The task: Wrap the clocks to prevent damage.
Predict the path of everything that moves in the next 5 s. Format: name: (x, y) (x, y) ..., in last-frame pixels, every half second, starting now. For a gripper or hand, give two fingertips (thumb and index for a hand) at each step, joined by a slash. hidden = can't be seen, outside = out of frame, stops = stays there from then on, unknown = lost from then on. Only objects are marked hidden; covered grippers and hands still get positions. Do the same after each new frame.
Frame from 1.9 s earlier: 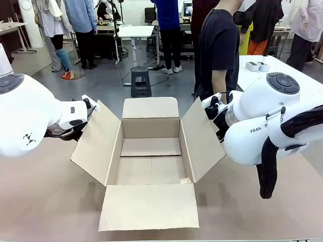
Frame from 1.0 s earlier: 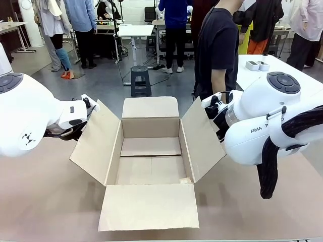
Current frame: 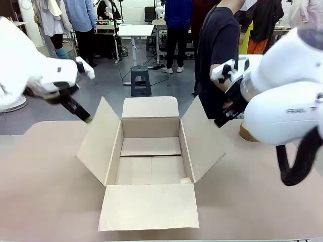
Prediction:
hand on the left: outside outside outside outside outside (306, 84)/(308, 88) (315, 88)/(317, 92) (321, 90)/(321, 94) (308, 86)/(310, 90) (291, 94)/(289, 100) (272, 95)/(275, 100)
hand on the right: outside outside outside outside outside (280, 76)/(285, 76) outside outside (272, 66)/(275, 64) outside outside
robot's left gripper: (90, 122)/(75, 109) (77, 89)/(61, 72) (77, 93)/(62, 77) (79, 76)/(69, 66) (48, 54)/(49, 49) (21, 53)/(28, 47) (20, 53)/(27, 48) (27, 55)/(29, 53) (30, 59)/(31, 58) stops
robot's right gripper: (236, 111)/(217, 124) (251, 68)/(225, 89) (251, 77)/(226, 96) (252, 59)/(230, 68) (273, 57)/(259, 64) (296, 55)/(286, 64) (297, 55)/(287, 64) (287, 62)/(284, 65) (288, 68)/(285, 69) stops

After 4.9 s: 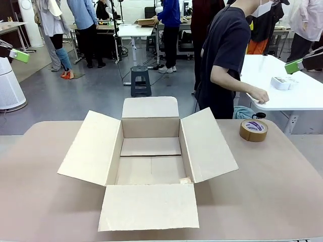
bubble wrap sheet: (281, 85) (281, 84) hidden hidden hidden hidden hidden (279, 70) hidden hidden hidden
hand on the left: (264, 96)/(267, 101) (303, 90)/(306, 93) outside (294, 89)/(298, 97) outside outside outside (275, 57)/(278, 60) outside outside outside
robot's left gripper: (30, 59)/(30, 59) (33, 60)/(33, 60) (71, 85)/(71, 85) (78, 117)/(78, 117) (78, 115)/(78, 115) (83, 119)/(83, 119) (85, 138)/(85, 138) (90, 151)/(90, 151) (89, 155)/(89, 155) (91, 157)/(91, 157) (91, 157)/(91, 157)
robot's right gripper: (287, 69)/(287, 70) (284, 70)/(284, 70) (226, 96)/(226, 96) (218, 117)/(217, 118) (218, 117)/(217, 117) (213, 131)/(213, 131) (214, 143)/(214, 144) (218, 150)/(218, 150) (218, 157)/(218, 157) (217, 160)/(217, 160) (217, 161)/(217, 161)

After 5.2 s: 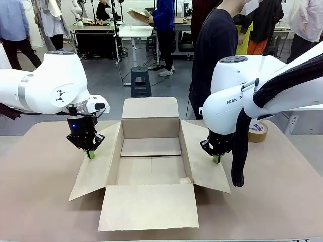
small white clock: hidden hidden hidden hidden hidden hidden (196, 84) (175, 75) (161, 97) (146, 166) (147, 166)
small white clock: hidden hidden hidden hidden hidden hidden (195, 78) (173, 68) (161, 87) (144, 153) (146, 153)
bubble wrap sheet: hidden hidden hidden hidden hidden hidden (196, 80) (174, 70) (161, 91) (145, 158) (146, 158)
hand on the left: outside outside outside outside outside outside (182, 73)/(184, 78) (161, 62)/(160, 66) (142, 76)/(139, 87) (129, 141)/(124, 154) outside
hand on the right: outside outside outside outside outside outside (203, 69)/(207, 74) (192, 62)/(194, 69) (178, 75)/(182, 83) (149, 137)/(163, 147) (165, 130)/(175, 138)

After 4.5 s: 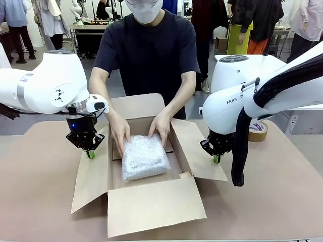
small white clock: (144, 153) (146, 153) (147, 153) (148, 153) (148, 153) (148, 153) (148, 153) (148, 153) (149, 153) (151, 153) (152, 153)
hand on the left: (129, 141)/(124, 154) outside outside outside outside outside outside outside (129, 113)/(121, 119) (120, 154)/(110, 168) (117, 174)/(107, 190)
hand on the right: (149, 137)/(163, 147) (165, 130)/(175, 138) (181, 124)/(187, 130) (188, 122)/(192, 128) outside outside outside outside (162, 112)/(159, 116) (167, 120)/(171, 124) (167, 128)/(177, 134)
robot's left gripper: (91, 157)/(91, 157) (91, 157)/(91, 157) (91, 157)/(91, 157) (91, 157)/(91, 157) (84, 133)/(84, 133) (52, 108)/(52, 108) (49, 111)/(49, 111) (44, 110)/(44, 110) stops
robot's right gripper: (217, 161)/(217, 161) (217, 161)/(217, 161) (217, 161)/(217, 161) (217, 161)/(217, 161) (225, 144)/(224, 144) (248, 107)/(248, 107) (243, 109)/(243, 109) (249, 109)/(249, 109) stops

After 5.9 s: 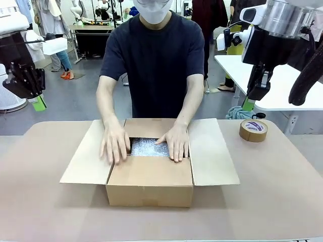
hand on the left: (129, 150)/(125, 160) (137, 126)/(131, 133) outside outside outside outside outside outside outside outside outside
robot's left gripper: (42, 110)/(42, 109) (42, 110)/(42, 109) (43, 109)/(43, 109) (47, 109)/(47, 109) (35, 136)/(35, 136) (35, 136)/(35, 136) (42, 142)/(42, 142) (63, 151)/(63, 151) (81, 154)/(81, 154) (86, 147)/(86, 147) (96, 142)/(96, 142)

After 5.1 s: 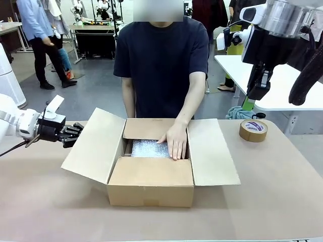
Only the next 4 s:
cardboard box: (151, 159) (156, 160) (161, 160) stops
hand on the right: (157, 143)/(171, 157) (158, 144)/(170, 158) (159, 145)/(170, 159) (165, 101)/(162, 104) (173, 100)/(169, 102) (181, 109)/(180, 114) (189, 119)/(191, 125) outside outside
robot's left gripper: (98, 140)/(98, 140) (110, 132)/(110, 131) (122, 140)/(122, 140) (124, 143)/(124, 143) stops

